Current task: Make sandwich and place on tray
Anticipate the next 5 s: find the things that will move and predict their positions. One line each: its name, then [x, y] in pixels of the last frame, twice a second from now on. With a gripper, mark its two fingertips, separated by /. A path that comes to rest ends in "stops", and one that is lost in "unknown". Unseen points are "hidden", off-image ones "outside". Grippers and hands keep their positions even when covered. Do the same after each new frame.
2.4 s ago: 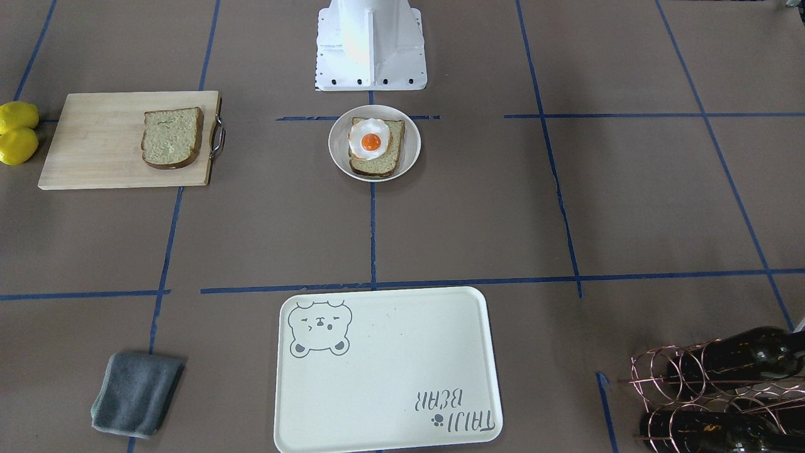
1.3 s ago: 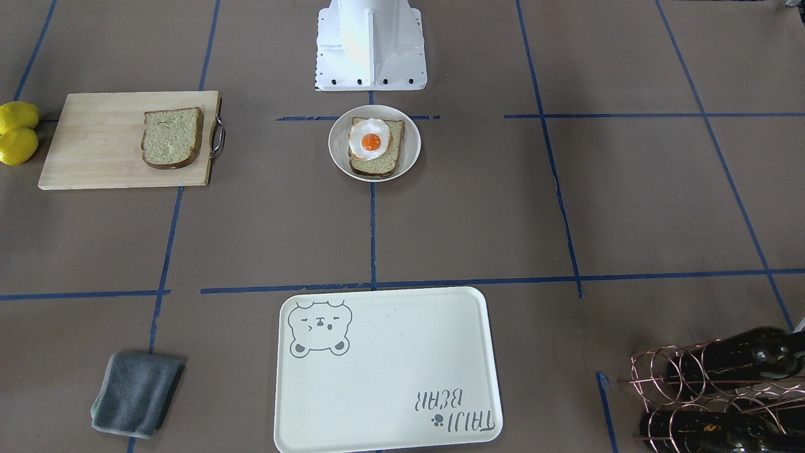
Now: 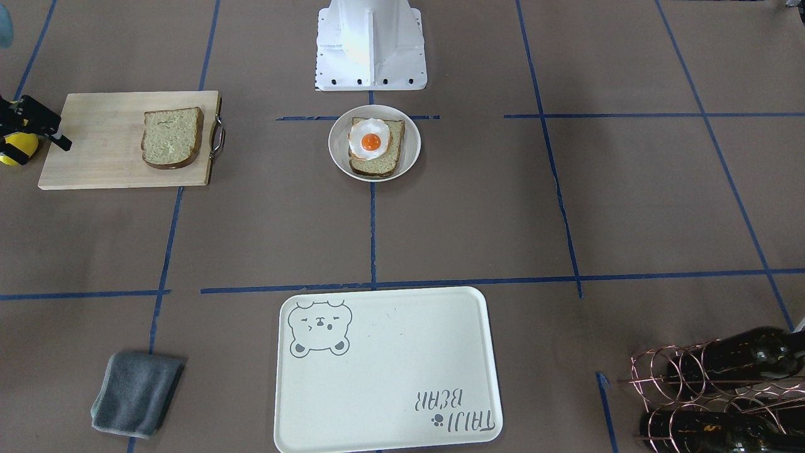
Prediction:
plain bread slice: [172, 137] [172, 137] [172, 137] [172, 137] [172, 137] [172, 137] [172, 136] [184, 135] [200, 133] [258, 143] [312, 146]
robot's right gripper: [70, 149]/[30, 161] [115, 139]/[83, 149] [139, 139]/[113, 148] [153, 139]/[132, 147] [156, 139]/[139, 145] [155, 140]/[142, 144] [150, 141]/[147, 142] [151, 137]/[149, 138] [177, 134]/[175, 135] [232, 143]/[230, 144] [296, 147]/[294, 148]

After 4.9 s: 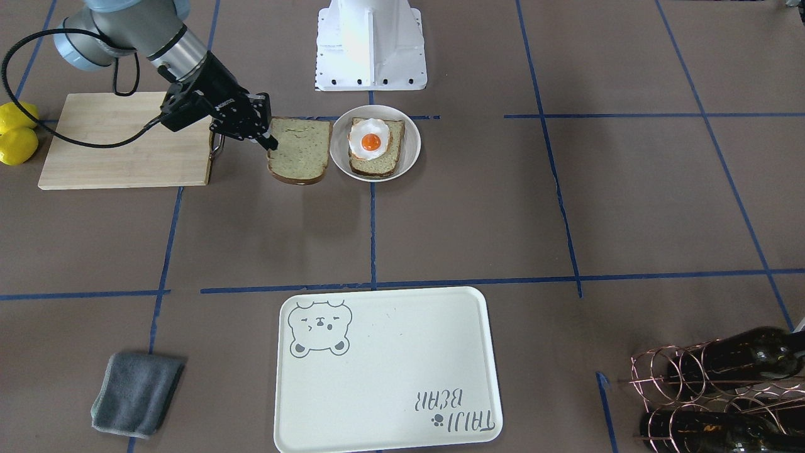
plain bread slice: [299, 150] [343, 138] [374, 131] [375, 135] [377, 139] stops
robot's right gripper: [276, 148]/[274, 149] [339, 134]/[337, 134] [353, 125]/[351, 126] [358, 130]/[356, 130] [357, 137]/[355, 137] [366, 134]/[344, 139] [357, 137]/[317, 144] [304, 152]/[257, 161] [156, 178]/[100, 195] outside outside

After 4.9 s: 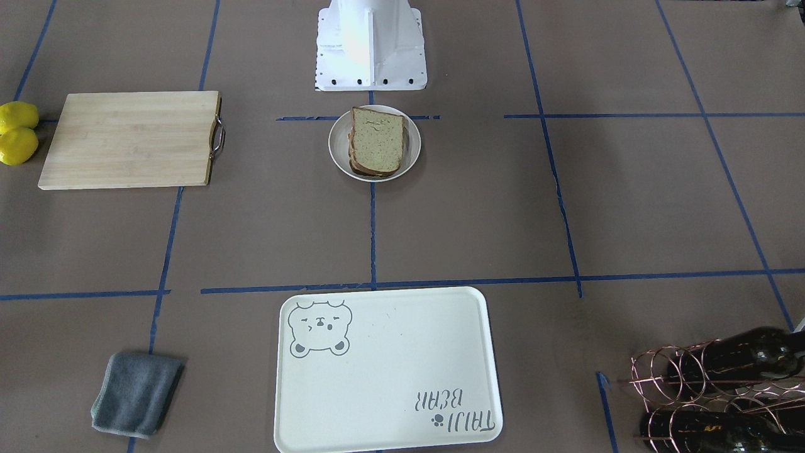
robot's left gripper: outside outside/[794, 165] [685, 188]/[639, 166] [570, 176]/[528, 160] [479, 166]/[446, 156] [438, 154]/[409, 147] [431, 154]/[407, 149] [420, 151]/[411, 149] [415, 148]/[413, 148] [411, 144]/[410, 143] [421, 158]/[420, 157]

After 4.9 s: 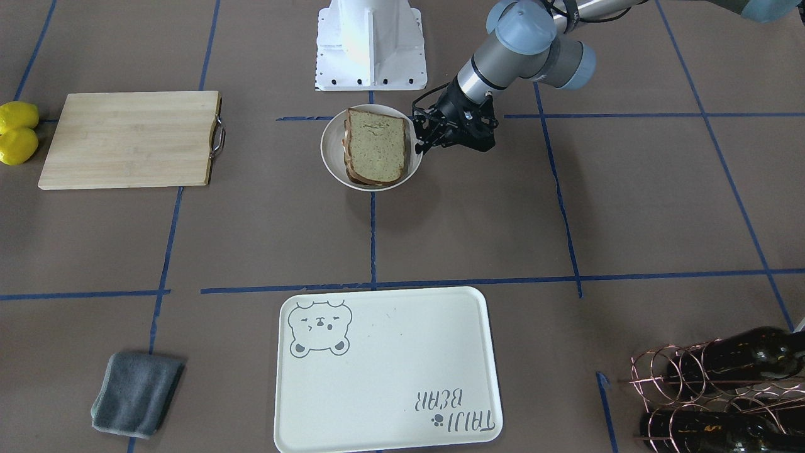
plain bread slice: [376, 147] [375, 180] [373, 225] [369, 295] [382, 349] [381, 368] [373, 372] [365, 377] stops
white round plate: [371, 148] [370, 181] [368, 223] [366, 288] [381, 338] [385, 353] stops
egg-topped bread slice: [374, 151] [373, 184] [371, 227] [368, 292] [381, 342] [384, 357] stops
fried egg: hidden hidden [362, 216] [359, 279] [373, 329] [377, 344] stops
robot's left gripper: [417, 151]/[416, 151] [425, 175]/[424, 174] [422, 219]/[420, 218] [422, 288]/[420, 288] [440, 340]/[438, 340] [443, 352]/[442, 352] [444, 351]/[429, 352] [461, 358]/[414, 355] [494, 356]/[442, 350] [558, 307]/[504, 294] [662, 250]/[601, 231]

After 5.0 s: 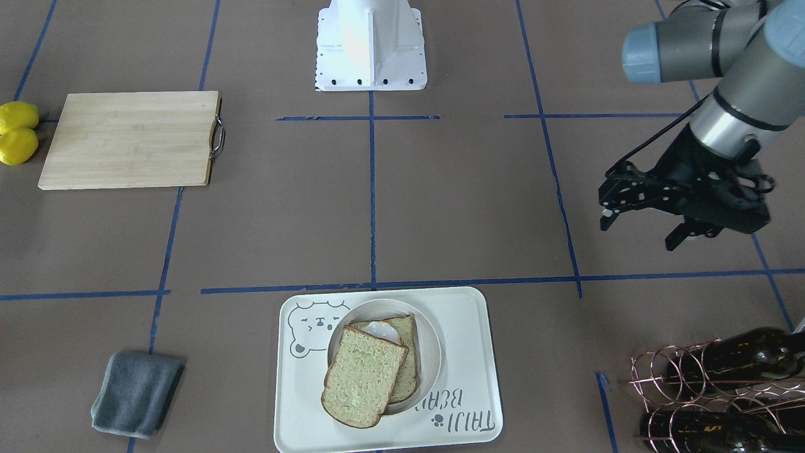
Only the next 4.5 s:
robot's left gripper: [662, 250]/[601, 231] outside/[741, 204] outside outside outside outside outside outside stops

